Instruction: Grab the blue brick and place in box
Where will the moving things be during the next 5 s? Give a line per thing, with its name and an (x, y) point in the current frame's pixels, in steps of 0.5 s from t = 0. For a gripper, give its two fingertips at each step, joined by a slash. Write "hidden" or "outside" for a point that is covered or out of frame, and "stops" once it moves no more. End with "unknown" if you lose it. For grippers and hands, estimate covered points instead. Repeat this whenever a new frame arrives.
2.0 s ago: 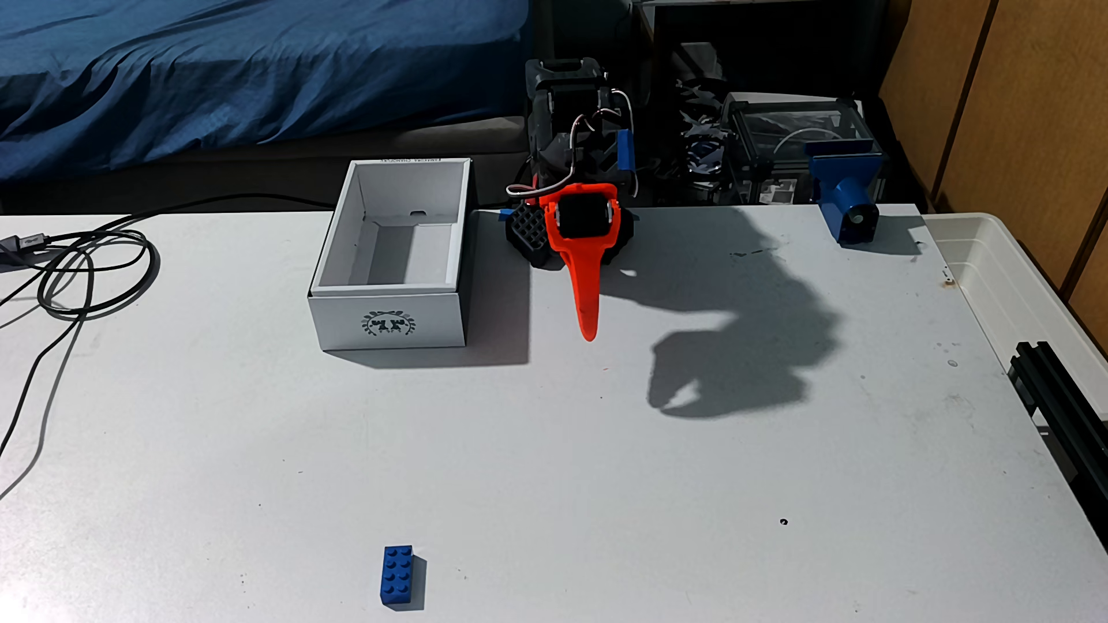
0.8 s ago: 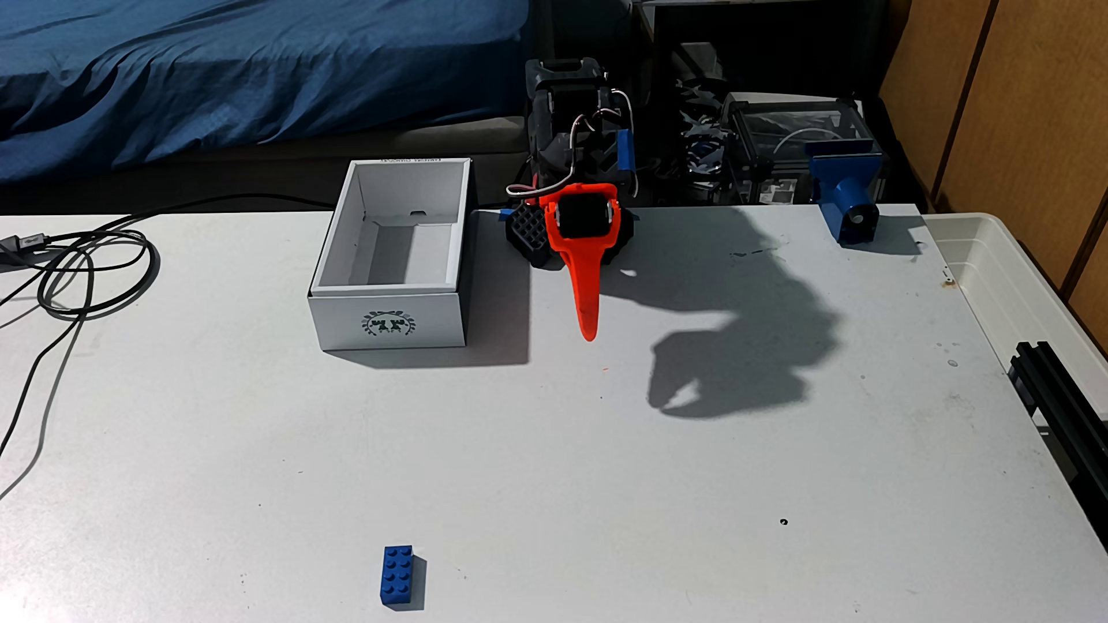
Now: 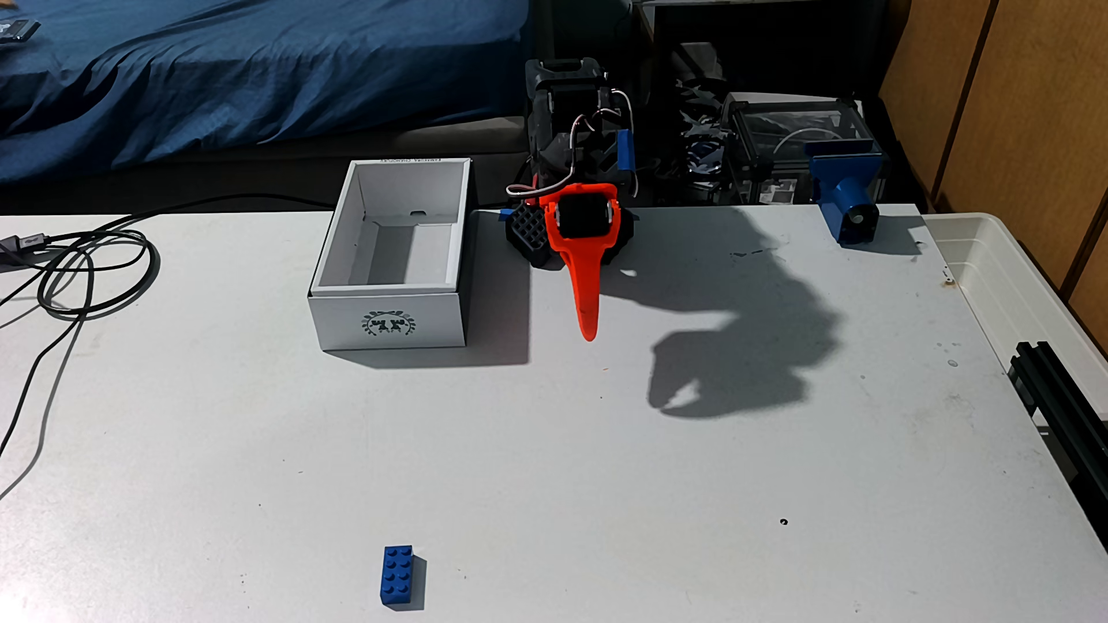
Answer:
gripper: (591, 340)/(591, 340) (591, 340)/(591, 340) (591, 340)/(591, 340) (591, 340)/(591, 340) (592, 340)/(592, 340) (581, 304)/(581, 304) (558, 262)/(558, 262) (493, 268)/(492, 268) (402, 330)/(401, 330) (358, 379)/(358, 379) (311, 405)/(278, 396)

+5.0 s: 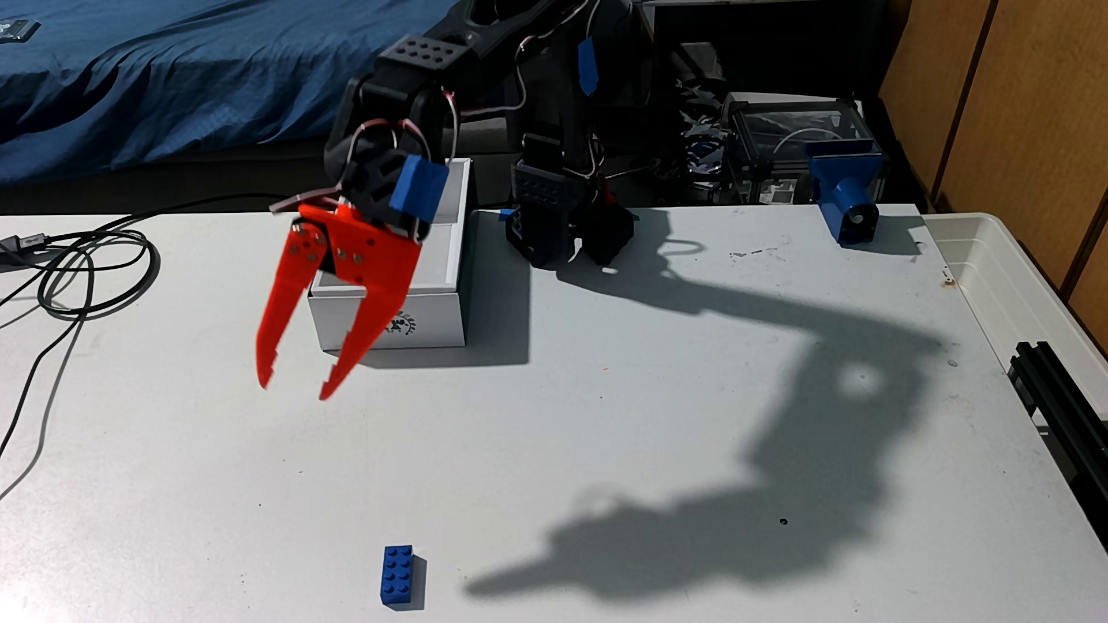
gripper: (311, 405)/(278, 396) (305, 405)/(270, 395) (402, 446)/(341, 439) (415, 487)/(357, 480) (403, 526)/(345, 519) (425, 551)/(359, 546) (448, 568)/(380, 566) (439, 578)/(370, 575) (420, 573)/(352, 568) (413, 576)/(344, 570) (420, 578)/(362, 574)

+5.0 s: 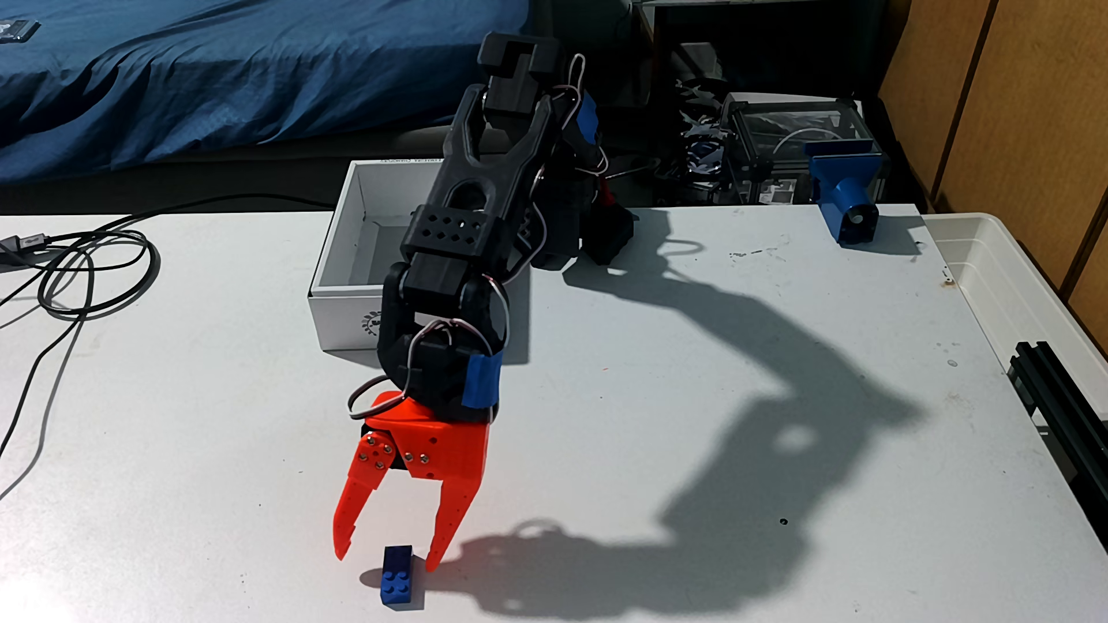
blue toy brick: (396, 575) (396, 575) (396, 575) (409, 573) (386, 511) (353, 435) (320, 358) (300, 264) (336, 214) (365, 209) (369, 237)
gripper: (420, 578)/(362, 574) (424, 582)/(369, 579) (422, 589)/(371, 586) (422, 587)/(406, 586) (422, 587)/(410, 586) (394, 518)/(382, 516) (342, 386)/(330, 384) (310, 270)/(299, 268) (342, 220)/(331, 220) (372, 218)/(361, 216) (371, 243)/(362, 241)

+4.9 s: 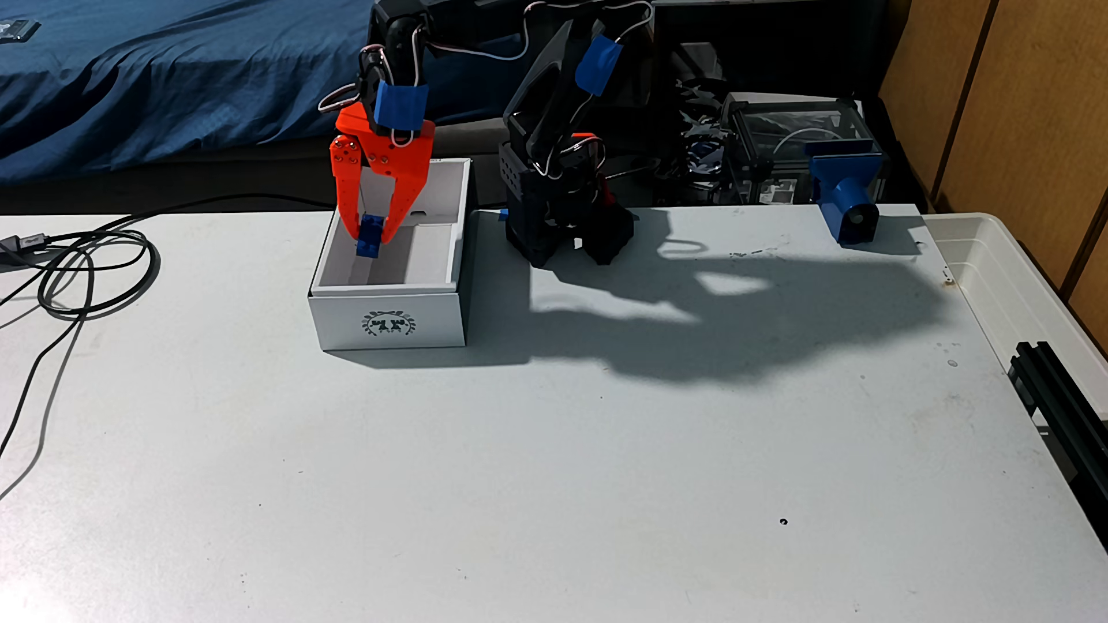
blue toy brick: (369, 237) (369, 237) (377, 286) stops
gripper: (371, 243)/(362, 241) (372, 243)/(360, 241) (375, 245)/(359, 242) (334, 223)/(317, 218) (361, 268)/(344, 264) (444, 313)/(430, 310) (575, 261)/(567, 252) (602, 240)/(602, 228) (590, 307)/(590, 299) (588, 327)/(588, 323) (586, 339)/(586, 339)

